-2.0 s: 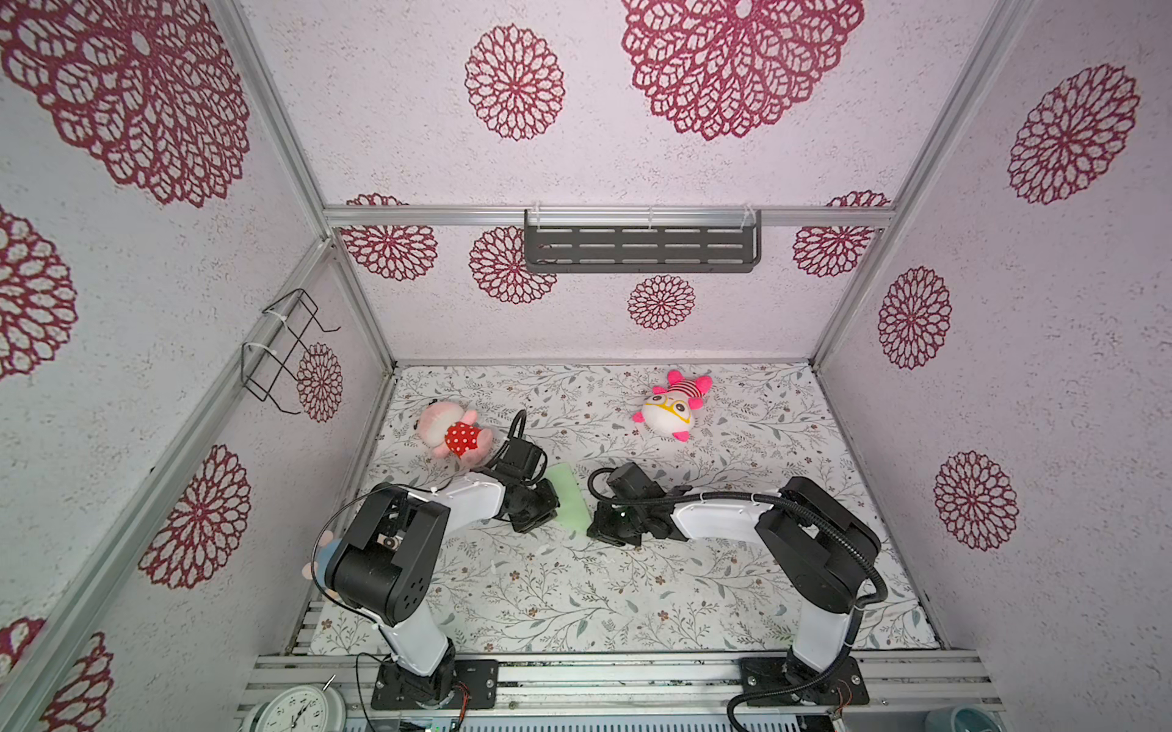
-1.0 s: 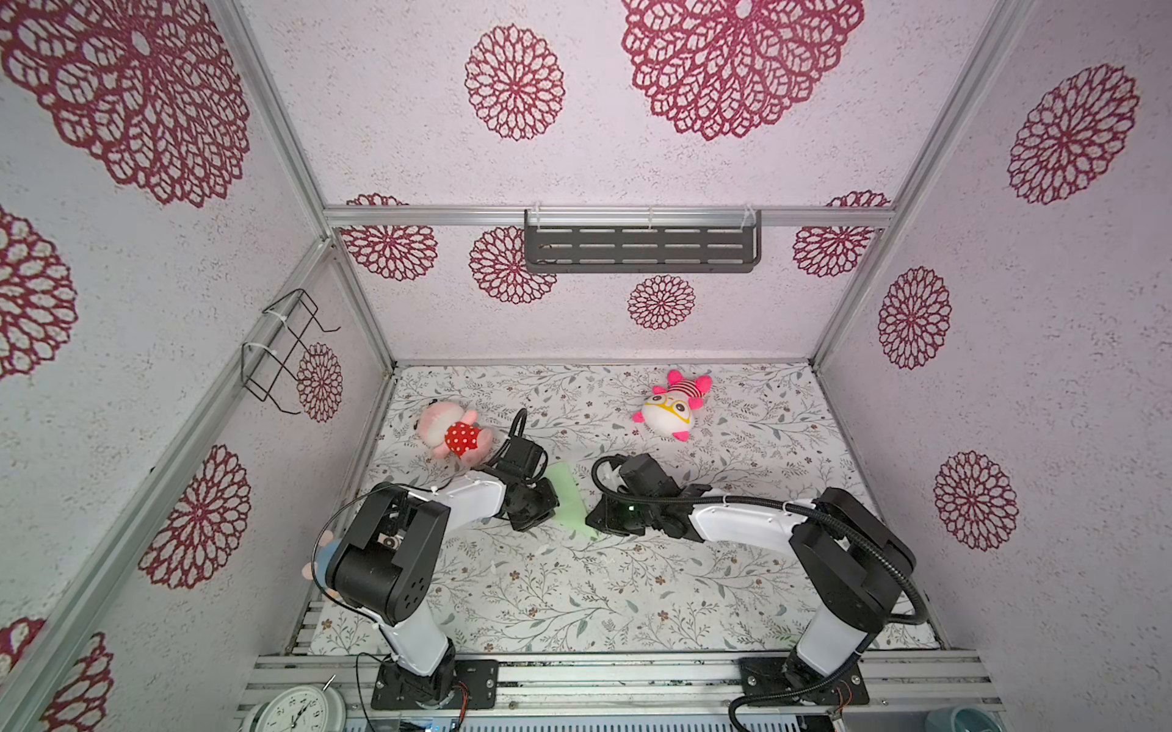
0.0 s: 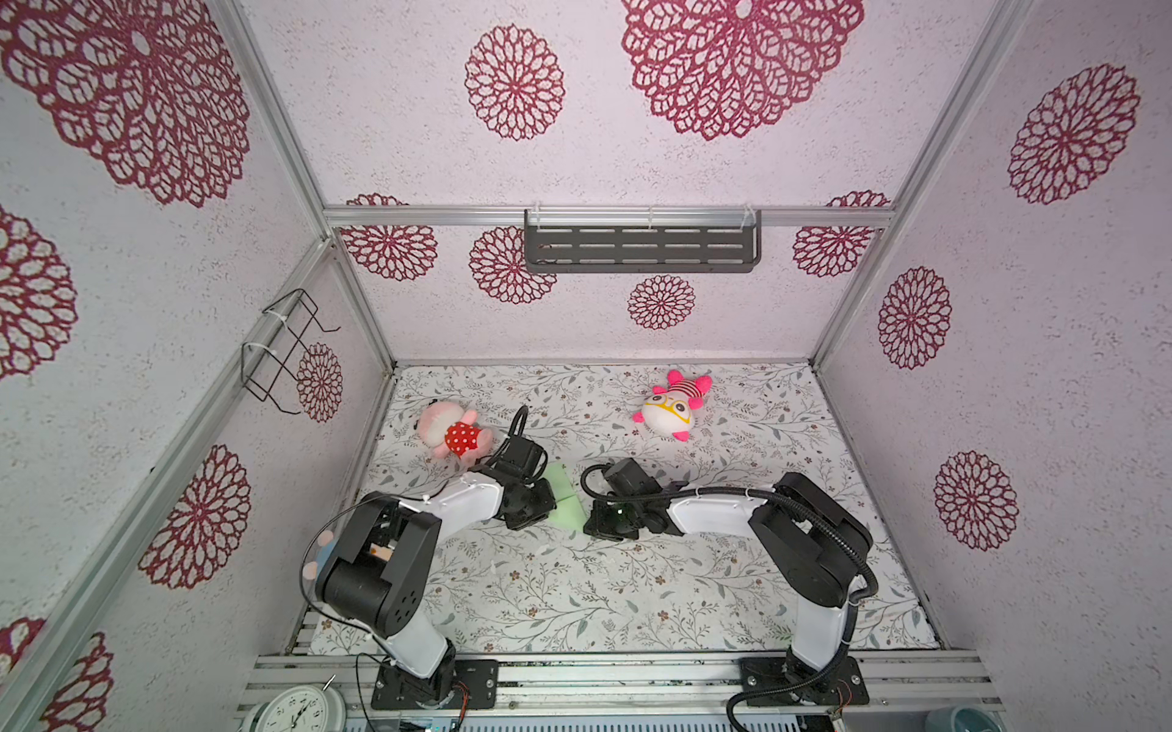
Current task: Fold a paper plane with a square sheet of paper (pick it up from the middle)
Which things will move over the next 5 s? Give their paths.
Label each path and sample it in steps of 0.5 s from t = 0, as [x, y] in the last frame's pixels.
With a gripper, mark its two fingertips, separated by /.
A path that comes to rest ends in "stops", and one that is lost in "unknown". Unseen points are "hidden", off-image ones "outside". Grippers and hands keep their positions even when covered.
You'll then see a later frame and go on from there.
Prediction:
robot's left gripper: [548, 513]/[549, 512] [569, 515]/[571, 514] [574, 526]/[574, 525] [566, 522]/[567, 522] [554, 519]/[557, 519] [545, 517]/[548, 517] [530, 512]/[534, 512] [516, 499]/[531, 495] [492, 517]/[527, 493] [506, 519]/[534, 494] [527, 523]/[551, 498]
robot's right gripper: [585, 530]/[590, 531] [586, 531]/[589, 531] [586, 531]/[590, 531] [586, 531]/[589, 531] [586, 530]/[589, 531] [586, 530]/[590, 531] [586, 530]/[590, 530] [582, 521]/[590, 521] [573, 505]/[586, 496] [568, 503]/[571, 499] [571, 502]/[572, 501]

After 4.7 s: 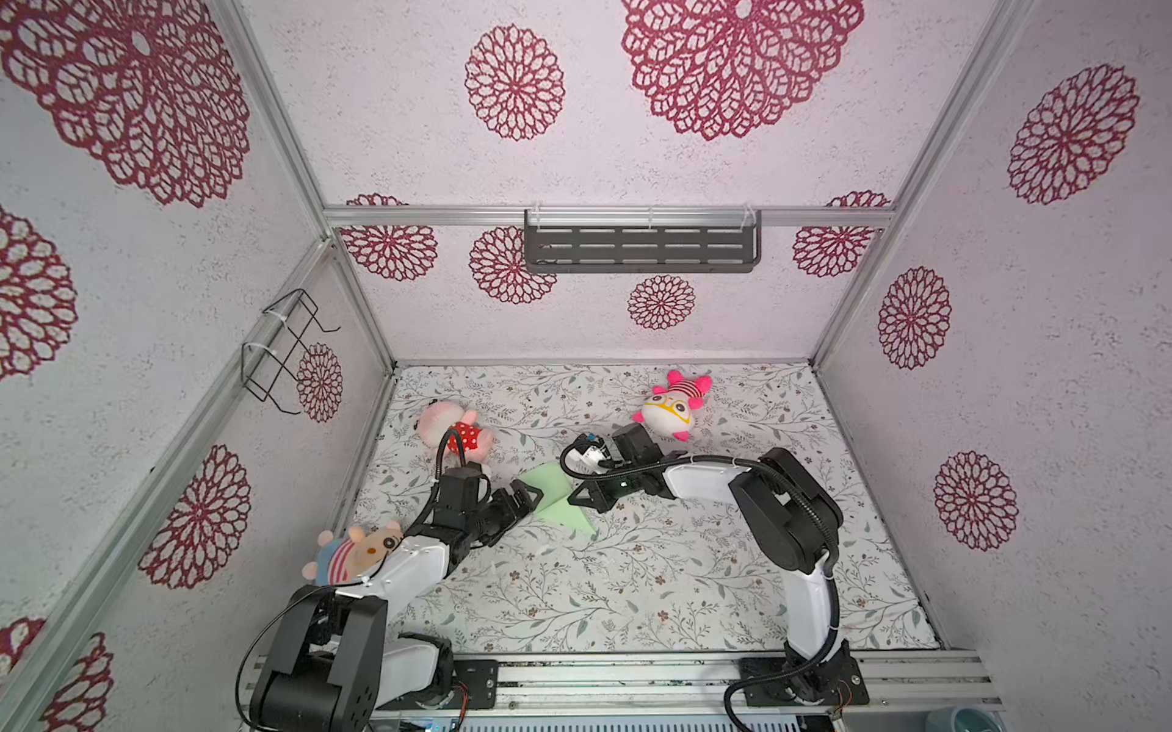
robot's left gripper: [514, 518]/[542, 494] [537, 520]/[561, 497] [548, 509]/[569, 489] [550, 507]/[569, 491] [555, 505]/[569, 490] [562, 496]/[570, 487] [562, 498]/[563, 497] [555, 491]/[557, 490] [552, 504]/[553, 503] stops
robot's right gripper: [570, 501]/[570, 500] [570, 500]/[570, 500] [568, 498]/[570, 497] [577, 499]/[580, 497] [580, 499]/[582, 498] [580, 499]/[582, 498] [584, 494]/[596, 488] [591, 502]/[608, 487] [572, 524]/[581, 508] [563, 524]/[569, 512] [567, 524]/[570, 517]

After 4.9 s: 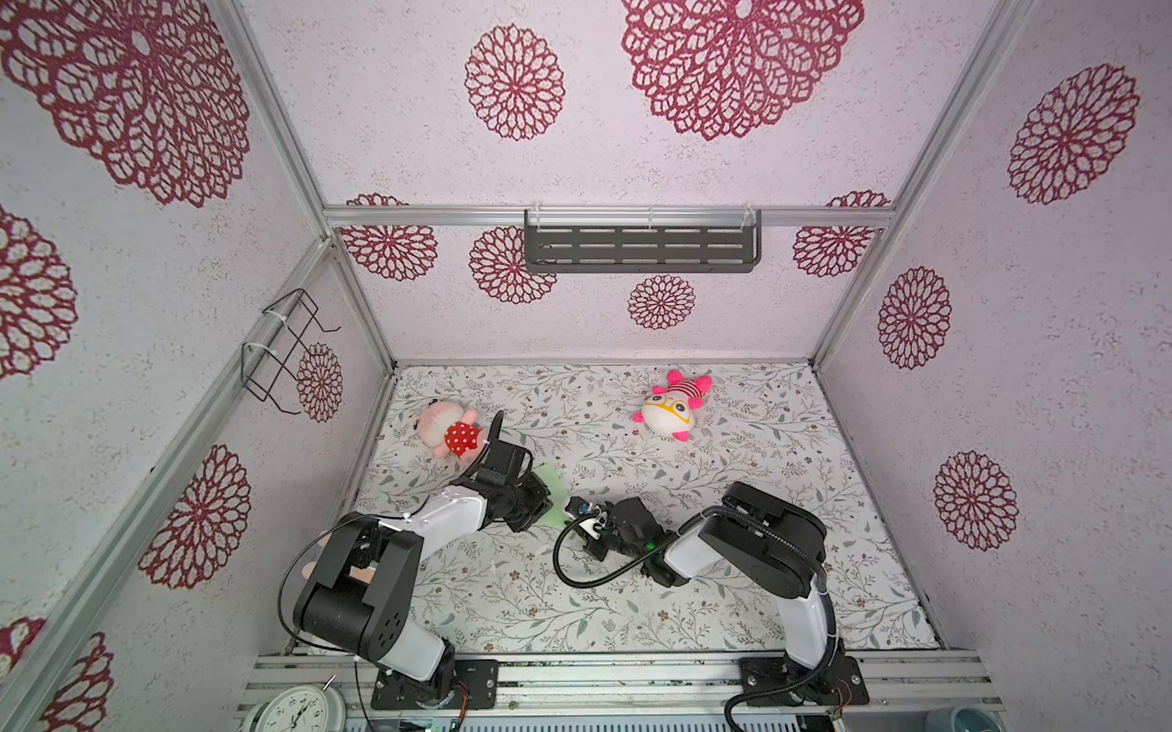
robot's left gripper: [551, 506]/[552, 504] [544, 510]/[552, 500] [544, 507]/[548, 502] [546, 506]/[546, 505] [545, 508]/[547, 505] [518, 493]/[530, 475] [518, 519]/[529, 503] [534, 517]/[546, 504] [536, 520]/[552, 505] [542, 510]/[553, 500] [543, 513]/[555, 502]

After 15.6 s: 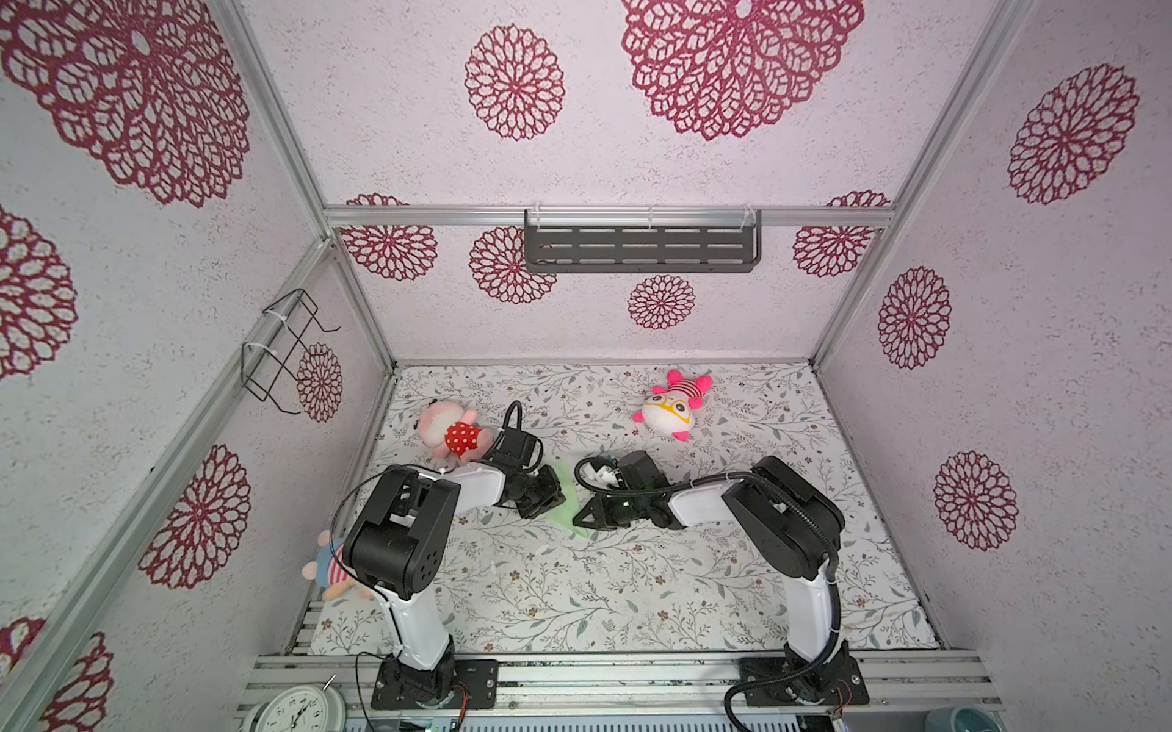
robot's right gripper: [574, 522]/[576, 522] [573, 515]/[575, 516] [574, 516]/[576, 516] [579, 530]/[581, 529] [585, 534]/[587, 532] [576, 514]/[578, 513] [571, 519]/[572, 518] [588, 544]/[589, 543] [580, 518]/[582, 517] stops

